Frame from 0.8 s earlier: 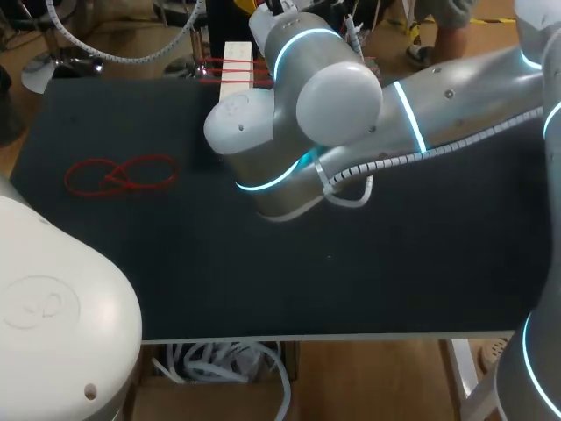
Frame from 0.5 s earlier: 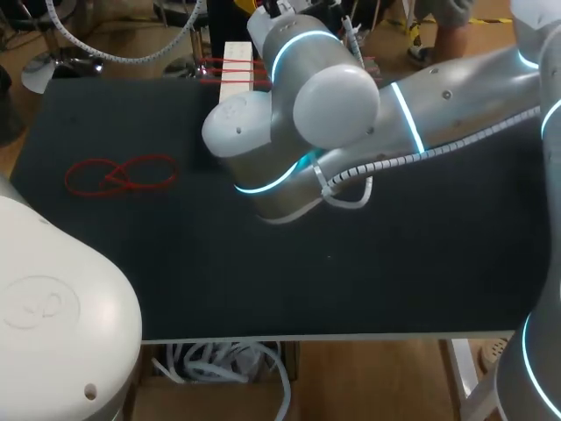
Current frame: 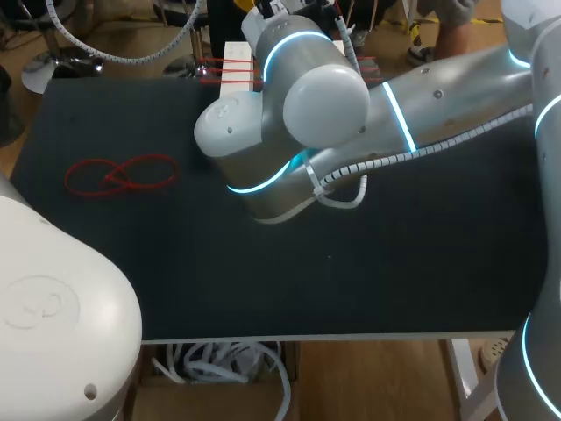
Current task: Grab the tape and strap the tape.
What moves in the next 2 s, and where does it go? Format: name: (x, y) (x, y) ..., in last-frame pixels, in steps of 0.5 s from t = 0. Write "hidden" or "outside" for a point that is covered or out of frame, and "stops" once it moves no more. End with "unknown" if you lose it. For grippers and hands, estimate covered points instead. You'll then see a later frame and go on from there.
robot's right gripper: outside outside outside outside (286, 8)

